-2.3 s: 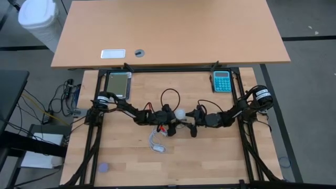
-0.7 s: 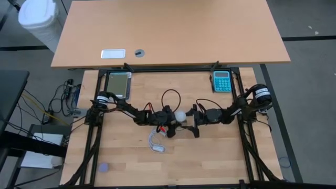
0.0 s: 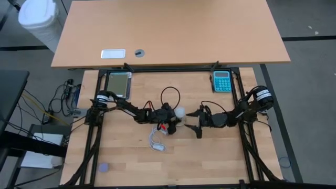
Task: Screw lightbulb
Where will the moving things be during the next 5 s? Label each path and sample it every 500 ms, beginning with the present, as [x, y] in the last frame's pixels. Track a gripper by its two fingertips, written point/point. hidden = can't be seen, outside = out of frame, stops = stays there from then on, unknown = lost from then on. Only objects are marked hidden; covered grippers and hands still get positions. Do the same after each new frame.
white lightbulb: [180, 113] [180, 116] [180, 117] [180, 113] [180, 115] [181, 119] [181, 122] [180, 121] [180, 118] [180, 117] [181, 121]
white round lamp socket: [180, 121] [180, 123] [180, 124] [179, 121] [180, 123] [180, 127] [180, 130] [179, 129] [179, 126] [179, 125] [179, 129]
robot's left gripper: [179, 115]/[181, 122] [179, 117]/[181, 123] [179, 117]/[181, 123] [179, 116]/[181, 122] [179, 117]/[181, 123] [181, 123]/[181, 130] [181, 124]/[181, 131] [181, 122]/[181, 128] [180, 117]/[182, 123] [180, 116]/[182, 122] [182, 120]/[183, 128]
robot's right gripper: [185, 125]/[186, 115] [179, 125]/[179, 115] [184, 130]/[183, 121] [183, 123]/[185, 114] [180, 122]/[180, 113] [180, 127]/[177, 119] [178, 127]/[176, 121] [176, 125]/[175, 119] [176, 122]/[176, 116] [175, 123]/[176, 117] [179, 133]/[176, 122]

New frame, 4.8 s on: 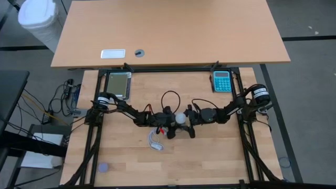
white lightbulb: [181, 119] [181, 125] [181, 122] [181, 121] [181, 119] [180, 119] [180, 118] [180, 115] [180, 116] [177, 115] [175, 115]
robot's left gripper: [180, 117]/[182, 125] [182, 125]/[182, 134] [182, 124]/[182, 131] [182, 122]/[182, 128] [181, 120]/[182, 126] [180, 118]/[181, 124] [180, 117]/[181, 123] [180, 116]/[181, 122] [181, 116]/[182, 124] [176, 114]/[179, 122] [174, 113]/[177, 121]
robot's right gripper: [176, 128]/[176, 119] [181, 134]/[177, 124] [181, 131]/[177, 121] [185, 125]/[184, 115] [183, 127]/[181, 117] [182, 129]/[181, 119] [185, 136]/[183, 126] [185, 127]/[185, 117] stops

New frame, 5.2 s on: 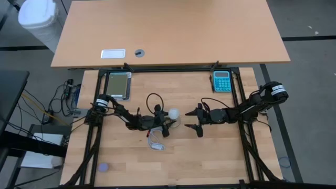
robot's right gripper: [185, 125]/[185, 115] [184, 125]/[185, 115] [182, 124]/[182, 113] [176, 123]/[175, 114] [176, 126]/[175, 116] [183, 132]/[181, 122] [182, 125]/[181, 115] [183, 126]/[183, 116] [184, 125]/[184, 115] [186, 125]/[187, 116] [187, 125]/[189, 116]

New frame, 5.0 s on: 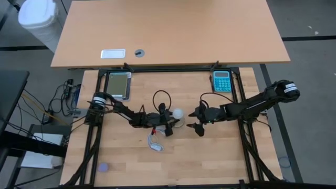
white lightbulb: [177, 114] [181, 115] [180, 115] [180, 114] [181, 114] [180, 115] [180, 115] [179, 116] [180, 120] [180, 122] [179, 119]
white round lamp socket: [178, 121] [181, 122] [180, 122] [180, 122] [180, 122] [180, 122] [179, 122] [179, 123] [180, 127] [180, 128] [179, 126]
robot's left gripper: [178, 113]/[180, 120] [180, 114]/[183, 121] [180, 114]/[183, 120] [180, 113]/[182, 120] [180, 114]/[182, 120] [180, 114]/[182, 120] [180, 113]/[182, 120] [180, 115]/[182, 122] [182, 120]/[182, 127] [182, 121]/[182, 128] [181, 118]/[182, 125]
robot's right gripper: [187, 125]/[189, 116] [188, 125]/[190, 115] [187, 121]/[191, 112] [179, 121]/[183, 112] [178, 119]/[182, 111] [178, 118]/[181, 113] [178, 118]/[180, 113] [178, 120]/[180, 115] [181, 125]/[179, 120] [185, 126]/[183, 122] [185, 127]/[185, 121]

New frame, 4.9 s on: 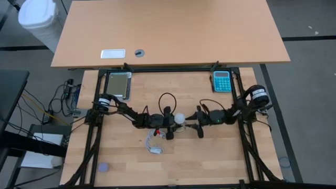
robot's right gripper: [185, 125]/[185, 119] [180, 124]/[182, 116] [178, 119]/[181, 113] [176, 117]/[179, 111] [175, 118]/[179, 111] [176, 117]/[178, 112] [176, 118]/[177, 114] [177, 121]/[178, 116] [181, 123]/[179, 118] [181, 124]/[178, 117] [178, 125]/[180, 117]

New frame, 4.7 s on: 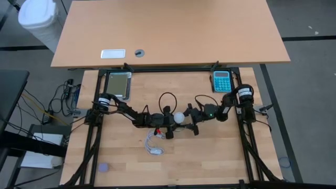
robot's right gripper: [179, 126]/[178, 117] [177, 123]/[180, 116] [175, 119]/[179, 113] [175, 118]/[178, 114] [177, 121]/[178, 116] [178, 124]/[176, 119] [179, 122]/[176, 116] [179, 125]/[179, 117] [176, 120]/[180, 114] [175, 117]/[179, 111] [175, 116]/[179, 112]

